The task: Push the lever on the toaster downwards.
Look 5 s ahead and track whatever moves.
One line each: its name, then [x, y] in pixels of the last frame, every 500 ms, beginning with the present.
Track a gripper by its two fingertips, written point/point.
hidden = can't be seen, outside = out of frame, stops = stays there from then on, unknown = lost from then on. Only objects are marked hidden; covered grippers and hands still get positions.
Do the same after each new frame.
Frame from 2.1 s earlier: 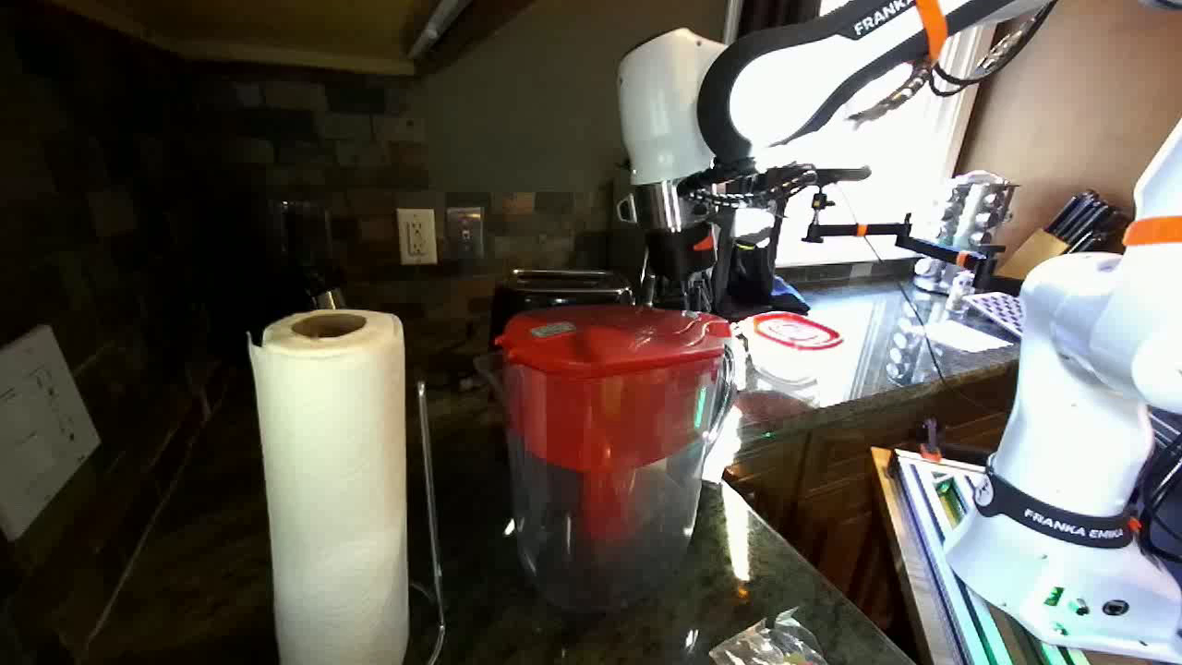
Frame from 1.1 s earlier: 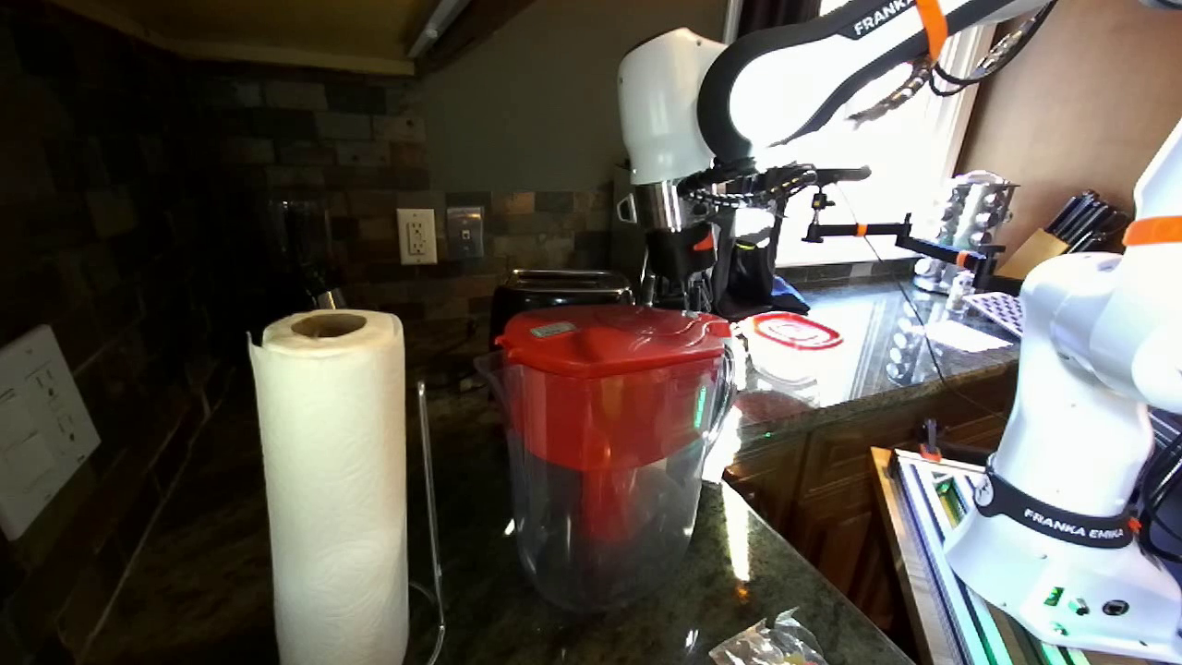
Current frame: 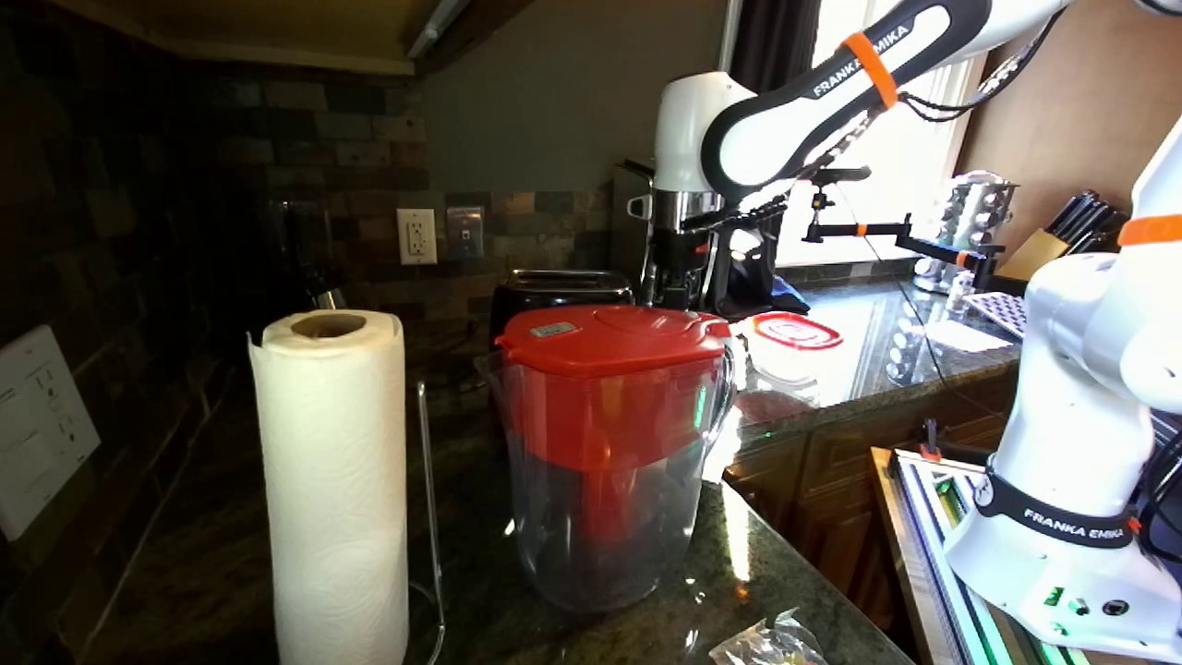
gripper: [676, 325]/[672, 349] [686, 319]/[686, 342] [691, 319]/[693, 342] [687, 317]/[693, 340] [684, 326]/[693, 349] [673, 336]/[684, 357] [662, 340]/[672, 360] [648, 343]/[656, 362] [639, 348]/[645, 365] stops

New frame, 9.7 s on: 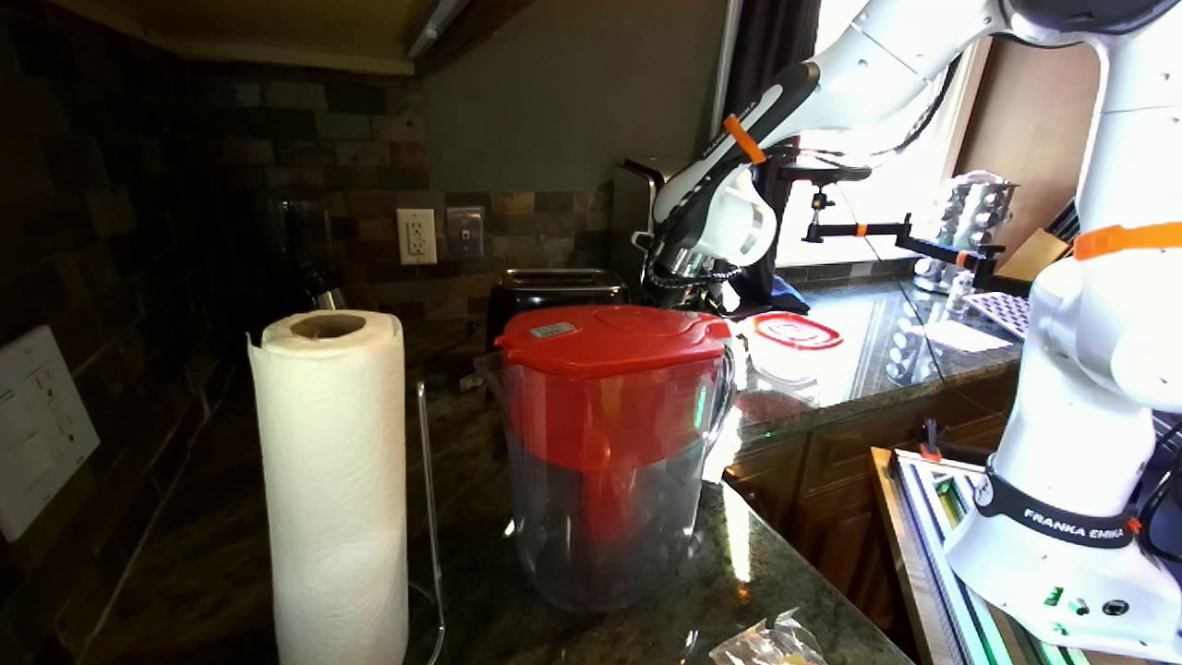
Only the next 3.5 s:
gripper: [633, 355]/[634, 358] [634, 356]/[635, 360] [632, 353]/[635, 362] [636, 335]/[640, 355] [644, 325]/[641, 347] [654, 314]/[647, 335] [666, 301]/[661, 321] [680, 294]/[674, 313]

